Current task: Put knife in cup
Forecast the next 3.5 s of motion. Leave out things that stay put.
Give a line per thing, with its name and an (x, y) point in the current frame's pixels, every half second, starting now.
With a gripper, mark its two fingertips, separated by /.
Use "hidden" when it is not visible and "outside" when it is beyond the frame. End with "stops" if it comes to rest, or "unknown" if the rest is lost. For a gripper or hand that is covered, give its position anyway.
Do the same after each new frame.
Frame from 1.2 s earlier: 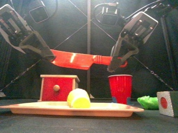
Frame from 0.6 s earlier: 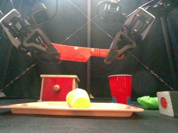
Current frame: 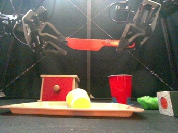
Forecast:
red plastic knife: (95, 44) (106, 44) (116, 43) (129, 46) (133, 57) (131, 62) (129, 64) (132, 69)
robot's left gripper: (65, 49)/(67, 39) (59, 45)/(61, 36) (50, 43)/(50, 33) (50, 44)/(50, 34) (49, 45)/(50, 35) (49, 46)/(49, 36) stops
robot's right gripper: (122, 42)/(122, 45) (121, 32)/(122, 35) (131, 34)/(132, 37) (143, 34)/(145, 36) (144, 47)/(146, 48) (143, 51)/(145, 52) (138, 51)/(142, 53) (137, 51)/(144, 55)

